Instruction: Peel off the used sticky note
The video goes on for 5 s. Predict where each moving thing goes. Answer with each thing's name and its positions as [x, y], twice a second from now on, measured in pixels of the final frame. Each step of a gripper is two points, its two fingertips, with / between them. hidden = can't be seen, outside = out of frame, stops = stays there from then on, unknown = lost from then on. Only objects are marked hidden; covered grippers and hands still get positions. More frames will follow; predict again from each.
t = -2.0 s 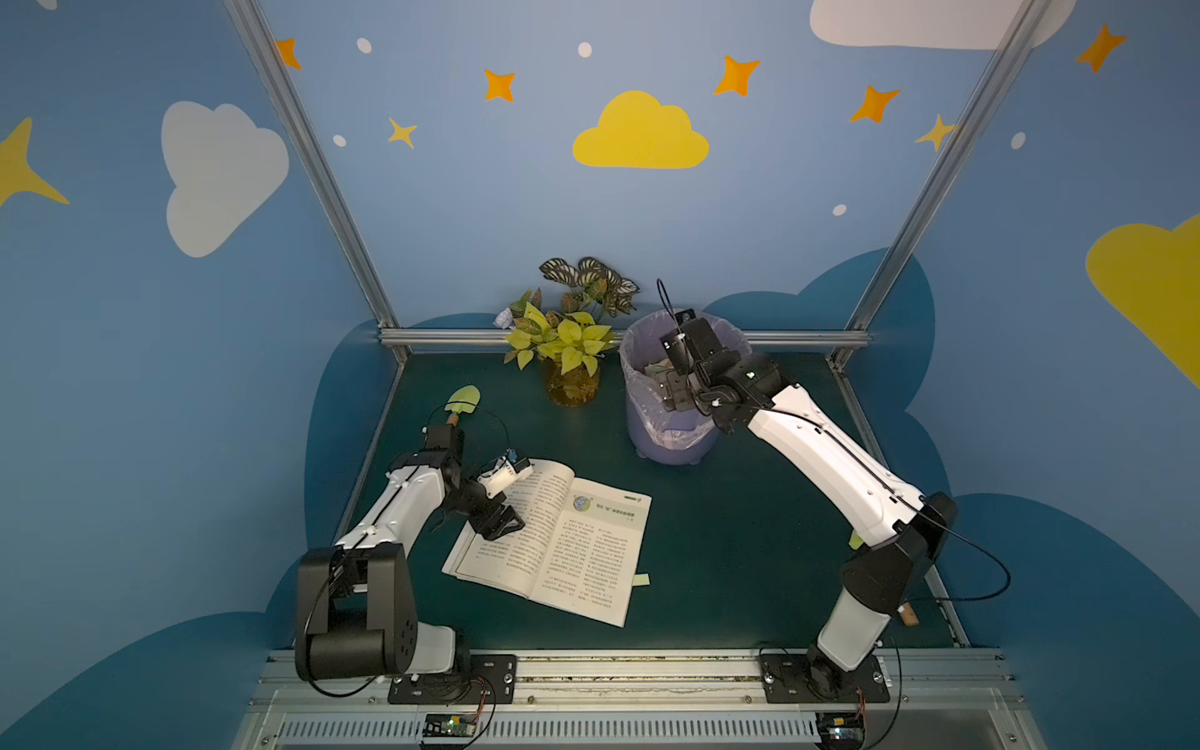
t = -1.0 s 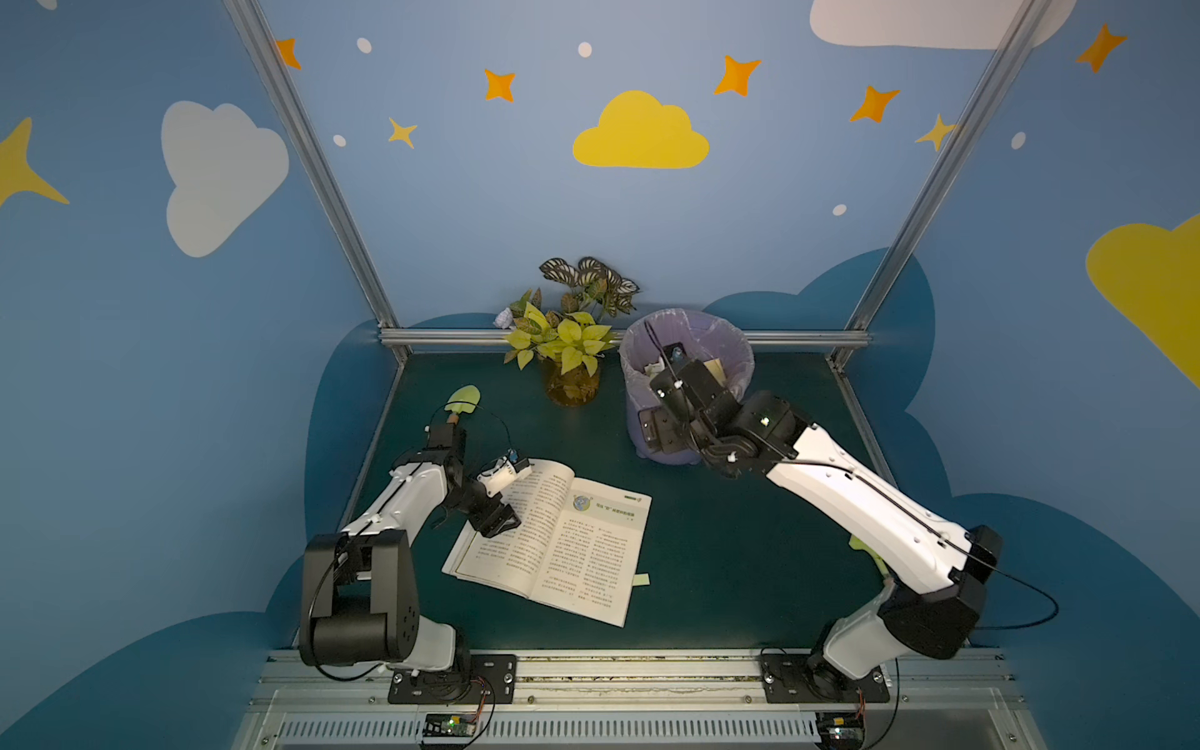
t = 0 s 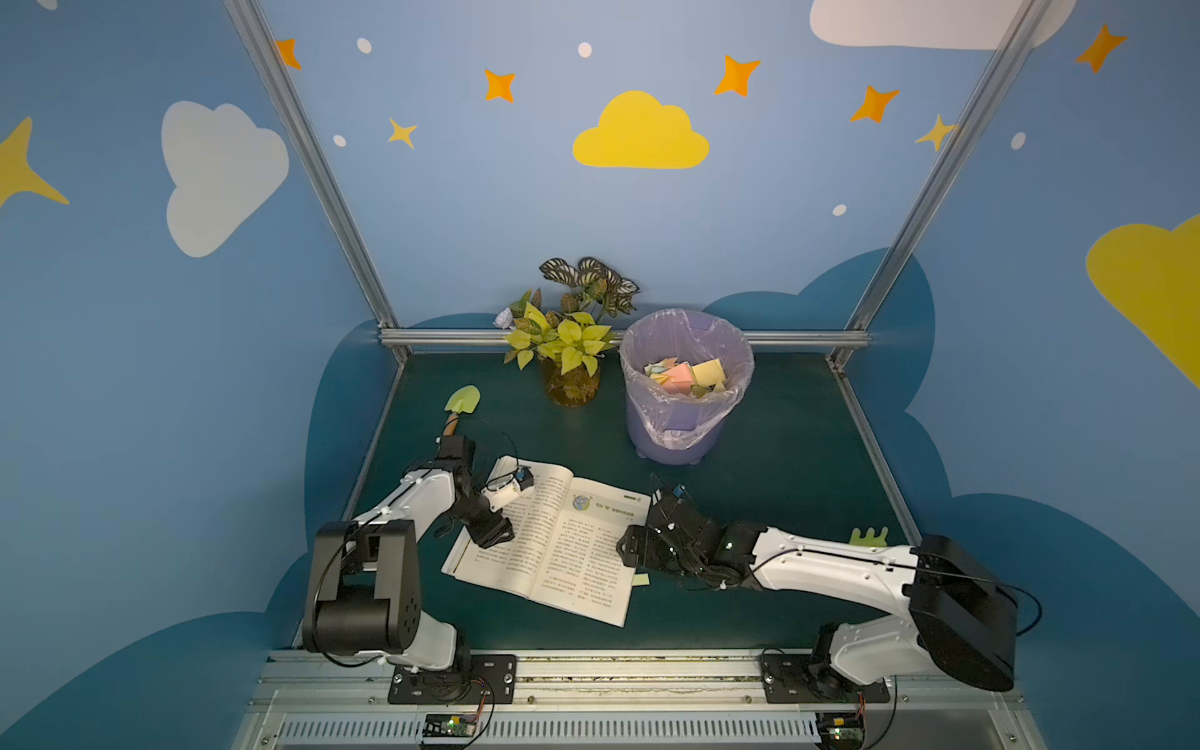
left gripper: [503, 542]/[512, 536] [503, 542]/[512, 536] [503, 542]/[512, 536] [503, 542]/[512, 536] [503, 542]/[512, 536] [498, 543]/[507, 536] [472, 516]/[483, 506] [455, 504]/[466, 492] [467, 515]/[477, 506] [491, 533]/[501, 526] [501, 540]/[510, 534]
right gripper: [623, 564]/[617, 544] [606, 564]/[600, 549] [598, 589]/[594, 571] [595, 590]/[589, 573] [572, 580]/[565, 563] [520, 568]/[511, 552] [506, 574]/[495, 557] [485, 567]/[474, 550] [511, 574]/[501, 556] [576, 595]/[566, 575] [599, 601]/[590, 581]

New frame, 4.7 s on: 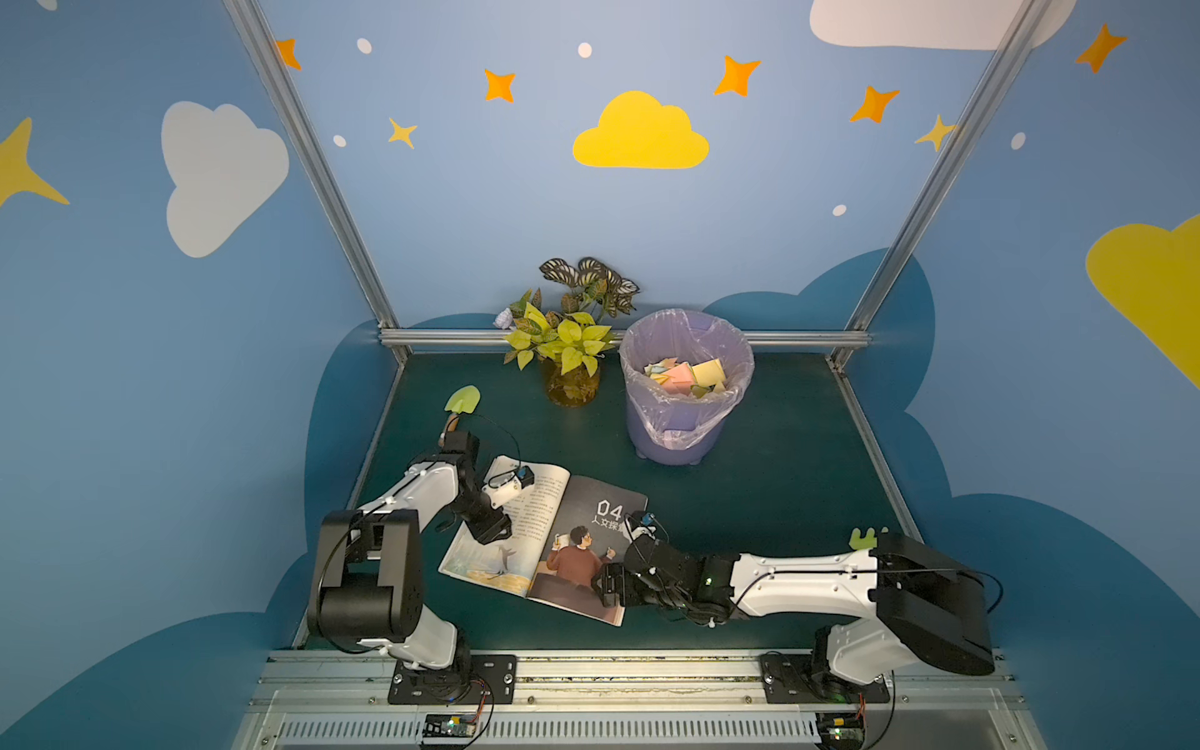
left gripper: [501, 540]/[510, 534] [501, 540]/[510, 534] [502, 541]/[512, 536] [488, 530]/[498, 522] [470, 514]/[481, 504] [489, 523]/[499, 514] [504, 535]/[513, 528] [500, 539]/[509, 533] [499, 540]/[508, 535] [501, 542]/[510, 536] [488, 532]/[497, 525]
right gripper: [602, 604]/[593, 583] [597, 599]/[588, 580] [586, 597]/[576, 579] [556, 588]/[544, 570] [522, 578]/[508, 558] [559, 589]/[544, 569] [594, 597]/[580, 577] [596, 592]/[584, 573] [595, 593]/[584, 574] [581, 594]/[568, 575] [548, 586]/[534, 565]

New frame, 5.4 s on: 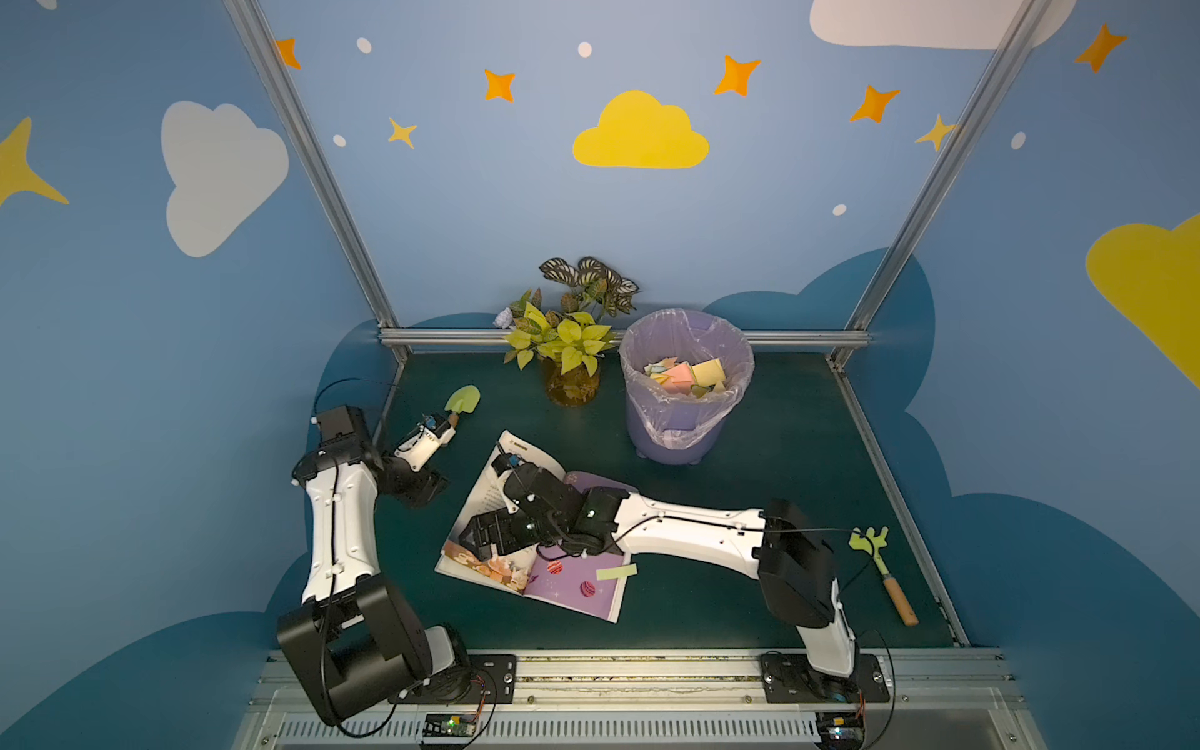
pale green sticky note: [617, 572] [616, 572] [615, 572] [615, 572] [613, 575] [606, 583] [607, 583] [641, 506] [674, 429] [695, 368] [666, 371]
left gripper: [435, 495]/[446, 482] [490, 518]/[501, 508] [546, 541]/[555, 535] [576, 549]/[586, 543] [585, 547]/[596, 540] [585, 545]/[597, 538] [581, 542]/[592, 535] [552, 535]/[563, 528] [524, 529]/[533, 521] [500, 524]/[509, 516] [497, 528]/[506, 521]
right gripper: [474, 559]/[459, 540] [543, 569]/[533, 551] [612, 579]/[606, 562] [617, 578]/[612, 567] [615, 581]/[612, 574] [609, 592]/[606, 585] [615, 590]/[612, 582] [646, 510]/[644, 501] [677, 430]/[676, 421] [695, 367]/[695, 358] [664, 373]/[662, 364]

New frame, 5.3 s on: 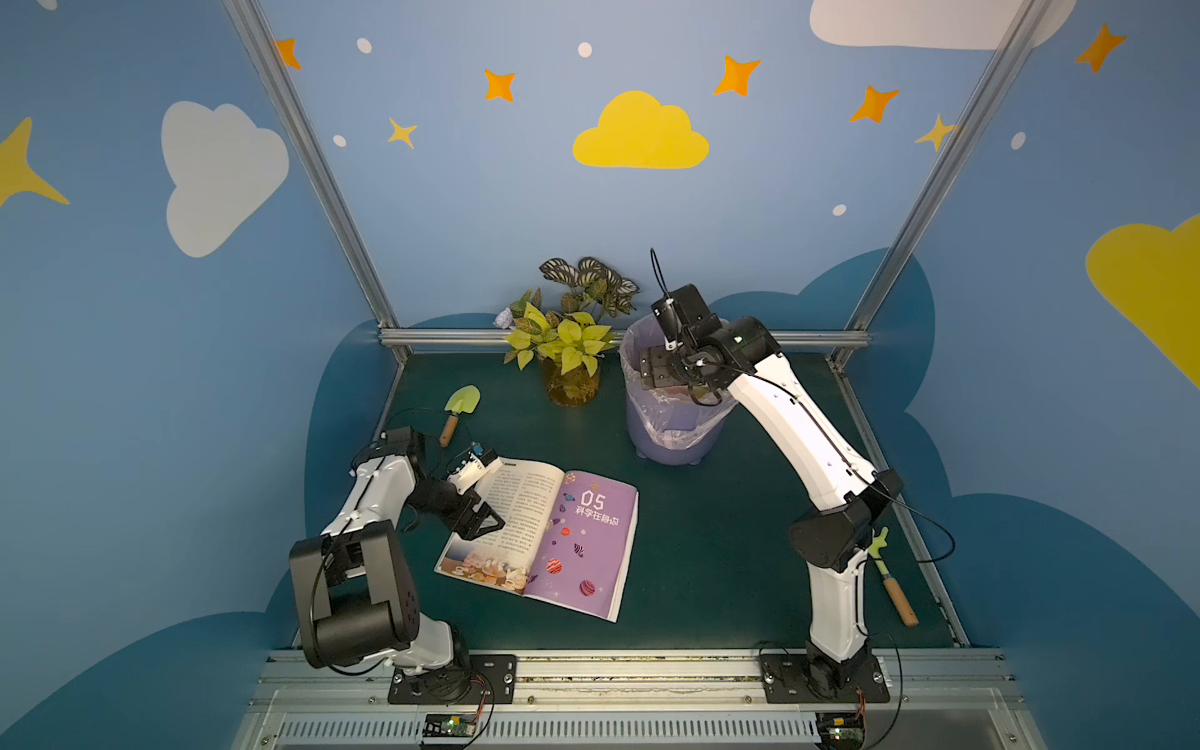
right gripper: [645, 377]/[643, 367] [634, 392]/[630, 354] [645, 387]/[643, 349] [637, 394]/[634, 358] [642, 377]/[642, 339] [669, 362]/[669, 325] [653, 386]/[647, 351] [631, 426]/[620, 395] [635, 495]/[628, 467] [639, 564]/[636, 540] [601, 546]/[597, 527]

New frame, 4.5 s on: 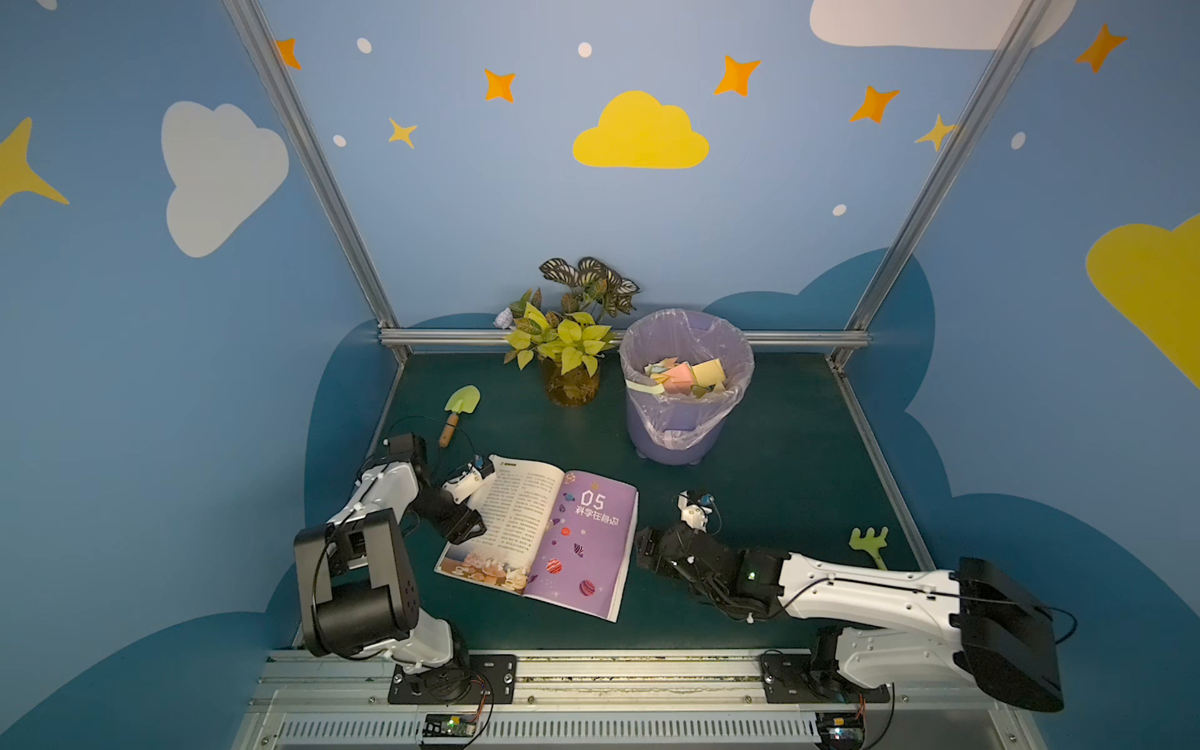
illustrated magazine: [542, 540] [529, 532] [517, 524] [531, 525] [562, 531] [561, 537] [559, 538] [551, 535] [541, 531] [531, 527] [527, 525]
left gripper: [476, 536]/[486, 531] [476, 538]/[486, 532] [476, 539]/[486, 534] [480, 544]/[490, 538] [486, 550]/[497, 543] [483, 548]/[494, 541] [507, 549]/[519, 543] [511, 548]/[521, 542] [507, 547]/[517, 540] stops
right gripper: [639, 564]/[636, 540] [601, 546]/[597, 527] [563, 528]/[558, 513] [566, 532]/[563, 511] [597, 550]/[597, 516] [529, 556]/[523, 517] [588, 545]/[585, 519] [593, 538]/[591, 519] [575, 533]/[572, 519] [557, 529]/[553, 519] [547, 525]/[542, 516]

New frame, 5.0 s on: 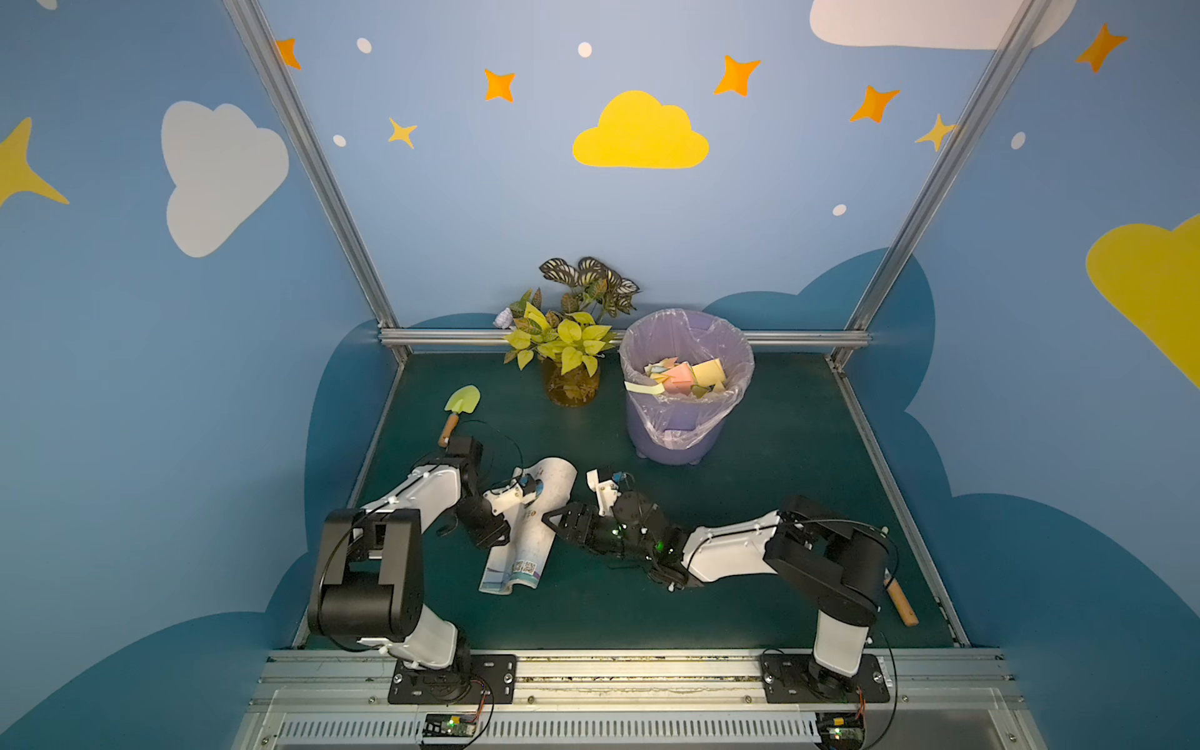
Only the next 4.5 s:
illustrated magazine: [527, 525] [523, 523] [572, 516] [609, 517] [591, 532] [568, 525] stops
left gripper: [499, 546]/[508, 538] [495, 544]/[504, 538] [493, 541]/[502, 534] [488, 538]/[498, 530] [480, 536]/[491, 527] [483, 535]/[494, 526] [497, 529]/[508, 521] [512, 524]/[521, 516] [519, 513]/[528, 502] [518, 504]/[530, 480]
right gripper: [547, 525]/[542, 516] [536, 529]/[531, 517] [532, 546]/[529, 535] [519, 562]/[517, 550] [492, 555]/[488, 535] [516, 536]/[511, 499] [603, 535]/[598, 499] [689, 533]/[685, 499] [771, 528]/[771, 497] [792, 498]/[795, 469]

